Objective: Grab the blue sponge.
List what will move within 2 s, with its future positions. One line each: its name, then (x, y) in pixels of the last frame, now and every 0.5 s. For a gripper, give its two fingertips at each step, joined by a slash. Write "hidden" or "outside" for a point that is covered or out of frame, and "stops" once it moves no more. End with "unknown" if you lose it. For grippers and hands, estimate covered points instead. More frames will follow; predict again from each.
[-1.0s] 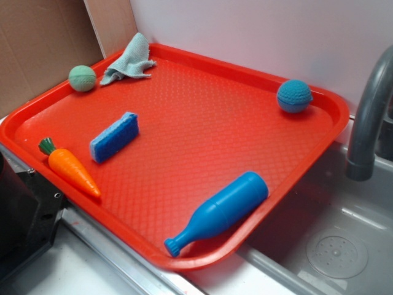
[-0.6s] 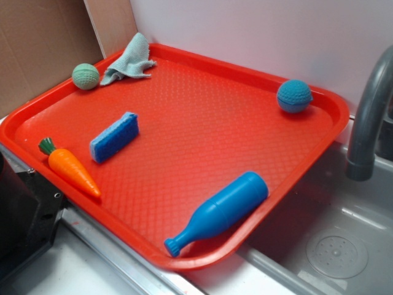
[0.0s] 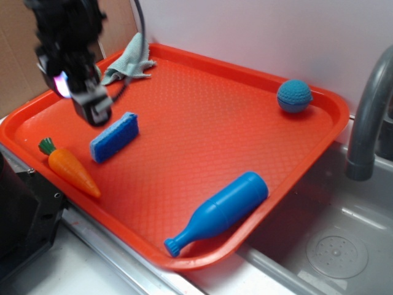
blue sponge: (114, 137) (118, 139) (109, 128) (88, 75) (68, 22)
robot's right gripper: (65, 87)/(93, 107) (126, 139)/(146, 160) (106, 131)/(117, 144) (82, 39)/(97, 48) outside

